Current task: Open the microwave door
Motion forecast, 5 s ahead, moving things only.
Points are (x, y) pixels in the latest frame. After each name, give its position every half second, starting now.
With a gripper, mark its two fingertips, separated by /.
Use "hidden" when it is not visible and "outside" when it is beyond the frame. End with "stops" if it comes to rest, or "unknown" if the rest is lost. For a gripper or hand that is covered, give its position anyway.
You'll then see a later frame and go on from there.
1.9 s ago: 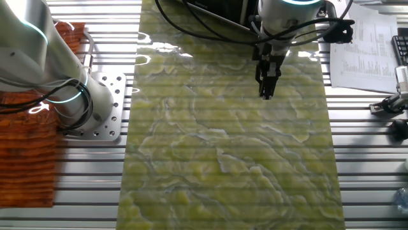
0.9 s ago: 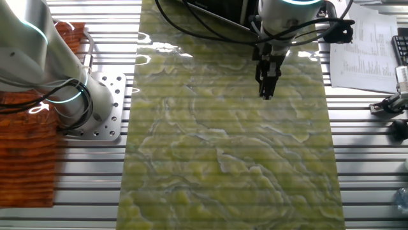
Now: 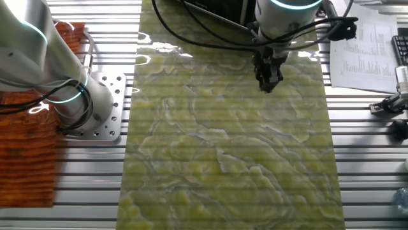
gripper: (257, 70)/(263, 88) (261, 77)/(262, 79) (265, 74)/(265, 74) (266, 68)/(266, 68) (268, 58)/(268, 58) (269, 46)/(269, 46) (271, 39)/(271, 39) (271, 36)/(271, 36) (270, 34)/(270, 34) (267, 26)/(267, 26) (267, 26)/(267, 26)

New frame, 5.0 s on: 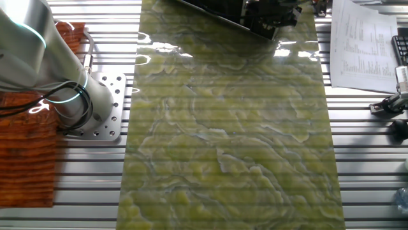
gripper: (267, 26)/(267, 26) (267, 25)/(267, 25) (266, 23)/(266, 23) (258, 16)/(258, 16) (257, 16)/(257, 16) (248, 1)/(248, 1) outside/(252, 1) outside/(254, 1) outside outside outside

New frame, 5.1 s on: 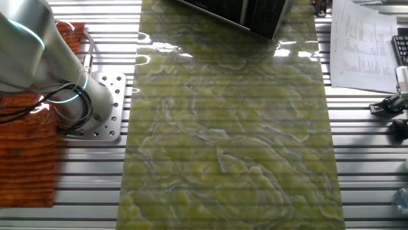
gripper: outside outside outside (240, 2)/(244, 3) outside/(249, 3) outside/(256, 3) outside/(258, 4) outside/(251, 4) (247, 3)/(252, 7) (250, 13)/(253, 17) (252, 27)/(254, 30)

